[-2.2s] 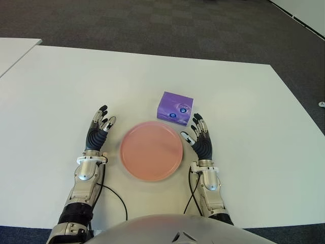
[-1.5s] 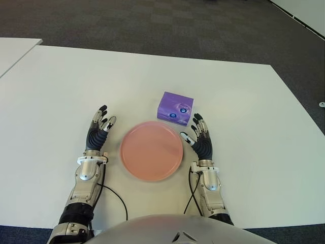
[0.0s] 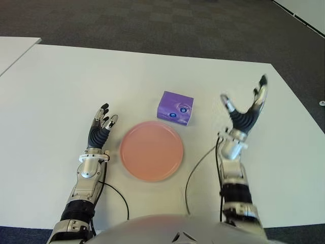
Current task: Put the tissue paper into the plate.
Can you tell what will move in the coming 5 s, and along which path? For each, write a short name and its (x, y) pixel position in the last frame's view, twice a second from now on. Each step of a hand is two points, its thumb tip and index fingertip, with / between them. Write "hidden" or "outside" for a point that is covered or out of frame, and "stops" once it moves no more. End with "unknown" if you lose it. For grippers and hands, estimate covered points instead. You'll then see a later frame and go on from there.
right robot hand: (222, 96)/(265, 76) (210, 71)/(256, 34) (186, 58)/(225, 9) (162, 74)/(180, 30) (157, 107)/(155, 71) (160, 116)/(156, 84) (163, 115)/(158, 84) (164, 114)/(161, 84) (166, 114)/(164, 85) (168, 117)/(166, 90) (168, 120)/(167, 95)

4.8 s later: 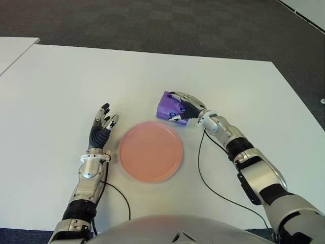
purple tissue pack: (175, 108) (174, 108) (174, 109) (173, 109) (171, 110) stops
right robot hand: (169, 120)/(168, 95) (168, 120)/(167, 95) (168, 121)/(166, 96) (168, 122)/(165, 97) (165, 123)/(162, 98) (164, 124)/(161, 98) (164, 123)/(162, 98) (163, 122)/(162, 98) (162, 122)/(164, 98) (161, 122)/(166, 100) (161, 122)/(167, 101)

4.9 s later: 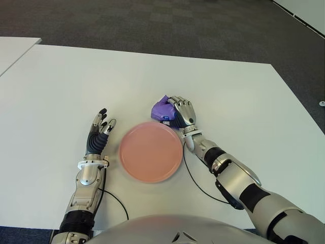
purple tissue pack: (169, 112) (169, 112) (172, 112) (191, 73) (178, 53) (153, 85) (150, 127) (152, 140) (153, 145) (155, 152) (157, 155)
right robot hand: (161, 122)/(167, 101) (161, 121)/(167, 101) (164, 120)/(171, 100) (180, 83)/(196, 58) (164, 70)/(180, 38) (146, 108)/(151, 73) (151, 146)/(143, 114) (153, 156)/(143, 126) (153, 160)/(144, 131) (154, 166)/(141, 136) (155, 172)/(136, 135)

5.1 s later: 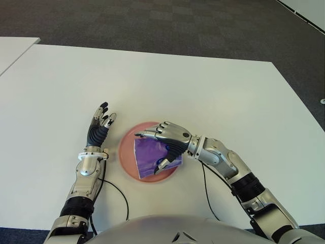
right robot hand: (155, 173)/(135, 134) (151, 173)/(134, 136) (149, 171)/(134, 135) (151, 154)/(139, 116) (178, 114)/(175, 74) (230, 65)/(241, 29) (226, 96)/(241, 82) (217, 113)/(232, 96) (201, 120)/(215, 101) (190, 130)/(202, 113) (186, 127)/(197, 112)

